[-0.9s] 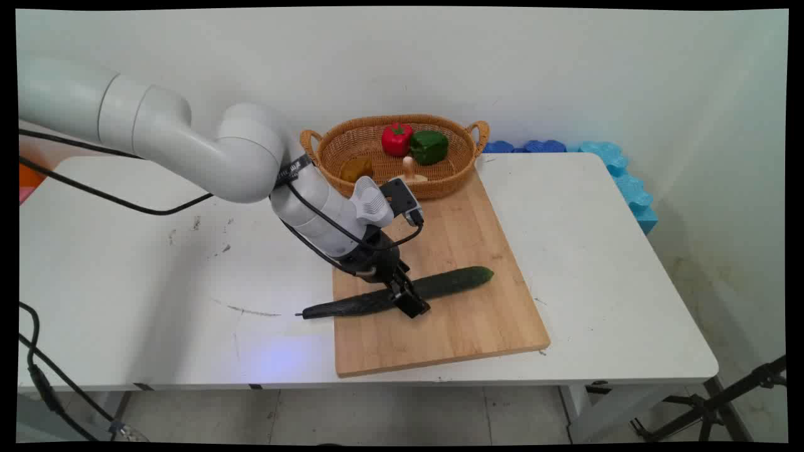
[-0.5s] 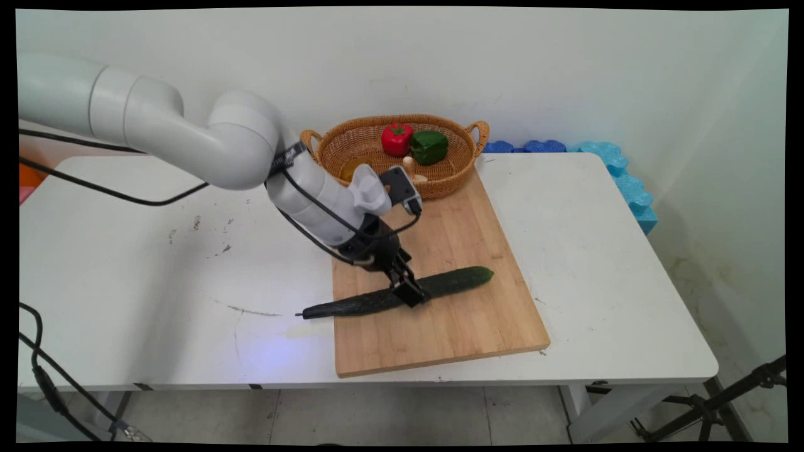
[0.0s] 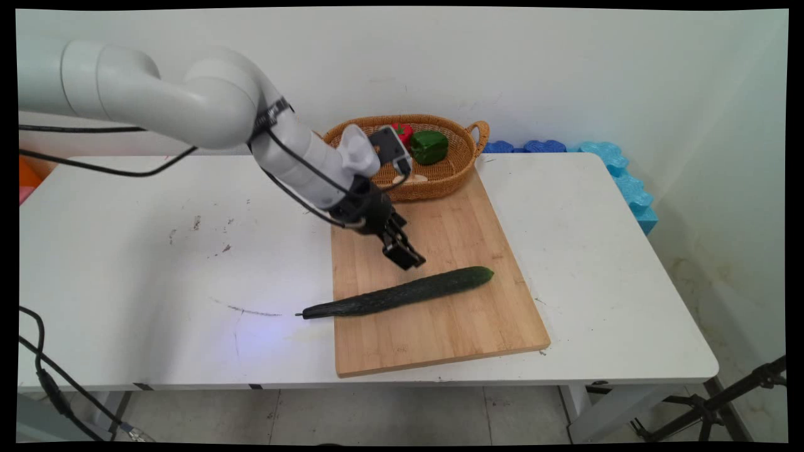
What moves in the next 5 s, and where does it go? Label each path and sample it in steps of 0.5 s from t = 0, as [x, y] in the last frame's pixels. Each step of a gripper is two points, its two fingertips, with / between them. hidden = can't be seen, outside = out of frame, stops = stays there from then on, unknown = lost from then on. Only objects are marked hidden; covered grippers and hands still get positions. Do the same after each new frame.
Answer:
brown potato: hidden [357, 171] [357, 171] [357, 171] [357, 171] [357, 170] [362, 163] [367, 155] [370, 148] [379, 147] [394, 168]
black robot gripper: [416, 266]/[406, 240] [404, 214]/[405, 201] [389, 177]/[392, 168] [375, 165]/[379, 155] [369, 170]/[372, 159] [368, 177]/[371, 164] [373, 169]/[373, 156] [377, 161]/[375, 148] [380, 154]/[378, 140] [386, 156]/[383, 140] [398, 179]/[395, 160]

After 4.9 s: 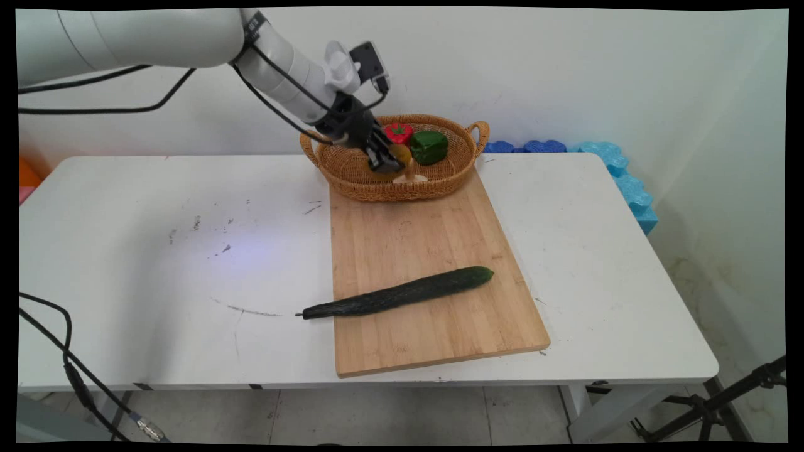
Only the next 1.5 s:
brown potato: [391, 159] [404, 192] [415, 217] [422, 231]
black robot gripper: [394, 171]/[392, 152] [406, 202]/[403, 183] [418, 229]/[413, 207] [431, 247]/[421, 222]

